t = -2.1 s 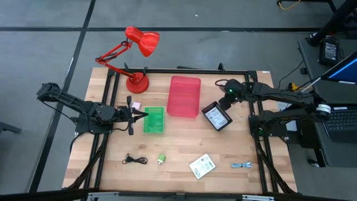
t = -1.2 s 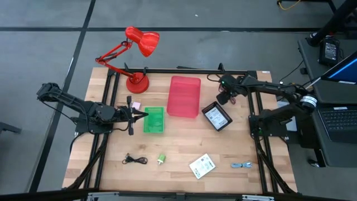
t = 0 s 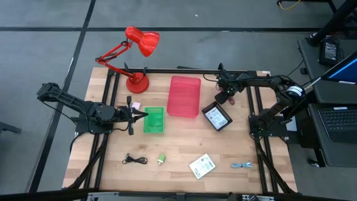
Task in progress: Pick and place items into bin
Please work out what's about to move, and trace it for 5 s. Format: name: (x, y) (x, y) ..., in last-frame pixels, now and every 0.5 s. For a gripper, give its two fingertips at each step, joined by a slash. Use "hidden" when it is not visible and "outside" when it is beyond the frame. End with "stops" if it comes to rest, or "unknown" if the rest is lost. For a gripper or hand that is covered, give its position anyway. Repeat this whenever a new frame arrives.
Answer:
maroon bundled cable: (226, 94) (226, 93) (226, 91) (222, 91) (211, 99) (205, 108) (204, 108) (198, 106) (186, 103) (182, 101) (182, 97)
robot's right gripper: (224, 98)/(228, 95) (225, 97)/(225, 97) (225, 94)/(225, 94) (221, 91)/(221, 91) (209, 100)/(209, 100) (203, 109)/(203, 109) (204, 108)/(204, 108) (197, 106)/(197, 106) (185, 102)/(185, 102) (182, 99)/(182, 99) (182, 98)/(182, 98)

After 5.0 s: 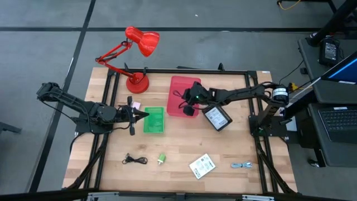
robot's left gripper: (149, 114)/(149, 114) (149, 114)/(149, 114) (149, 114)/(149, 114) (149, 114)/(149, 114) (148, 109)/(148, 109) (146, 102)/(146, 103) (145, 101)/(145, 101) (143, 96)/(144, 102) (141, 95)/(144, 103) (137, 98)/(138, 105) (138, 102)/(137, 109)
robot's right gripper: (182, 98)/(182, 98) (182, 98)/(183, 96) (179, 100)/(179, 99) (179, 105)/(179, 105) (187, 105)/(187, 105) (188, 102)/(188, 102) stops

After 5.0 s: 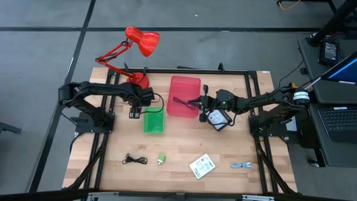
pink charger plug: hidden hidden hidden hidden hidden hidden hidden (144, 105) (146, 110) (151, 118) (153, 121)
robot's left gripper: (138, 102)/(137, 109) (138, 102)/(137, 109) (138, 104)/(137, 110) (134, 106)/(134, 113) (135, 108)/(135, 111) (138, 104)/(139, 108) (143, 101)/(143, 105) (146, 103)/(146, 107) (147, 108)/(147, 112) (153, 119)/(152, 123) (154, 121)/(154, 125)

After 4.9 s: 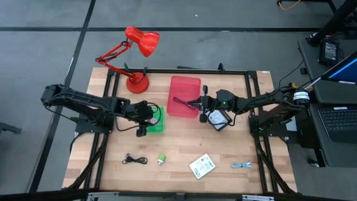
robot's left gripper: (154, 121)/(154, 125) (154, 120)/(154, 124) (154, 120)/(154, 125) (154, 124)/(154, 129) (154, 124)/(154, 127) (146, 137)/(146, 137) (143, 144)/(143, 144) (145, 155)/(145, 155) (138, 162)/(138, 162) (137, 158)/(137, 159) (136, 157)/(137, 163)

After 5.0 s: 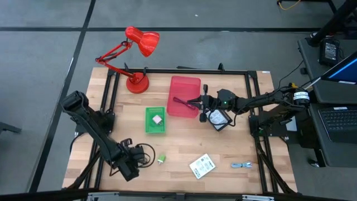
black bundled cable: (134, 160) (134, 160) (134, 160) (139, 155) (143, 147) (147, 137) (152, 129) (156, 123) (161, 118) (165, 113) (171, 107)
robot's left gripper: (136, 157)/(137, 163) (132, 159)/(133, 164) (132, 160)/(132, 161) (138, 156)/(138, 157) (143, 146)/(143, 147) (149, 138)/(149, 139) (155, 129)/(155, 130) (162, 122)/(162, 123) (166, 119)/(166, 120) (171, 115)/(171, 116) (176, 106)/(176, 107)

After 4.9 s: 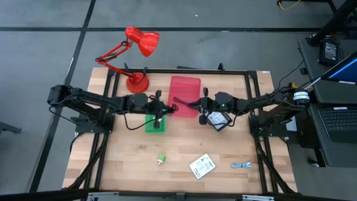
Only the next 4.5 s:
black bundled cable: (169, 109) (177, 99) (183, 100) (183, 101) stops
robot's left gripper: (175, 110)/(175, 111) (180, 97)/(180, 98) (184, 100)/(184, 101) (184, 102)/(185, 103) (183, 100)/(183, 101) (183, 99)/(183, 101) (182, 95)/(182, 99) (186, 108)/(185, 112) (188, 133)/(187, 135) (187, 142)/(187, 143)
robot's right gripper: (188, 105)/(188, 105) (191, 95)/(191, 95) (195, 92)/(195, 92) (195, 92)/(195, 92) (195, 93)/(195, 93) (196, 95)/(196, 95) (196, 101)/(196, 101) (196, 109)/(196, 109) (200, 127)/(200, 127) (206, 141)/(206, 141)

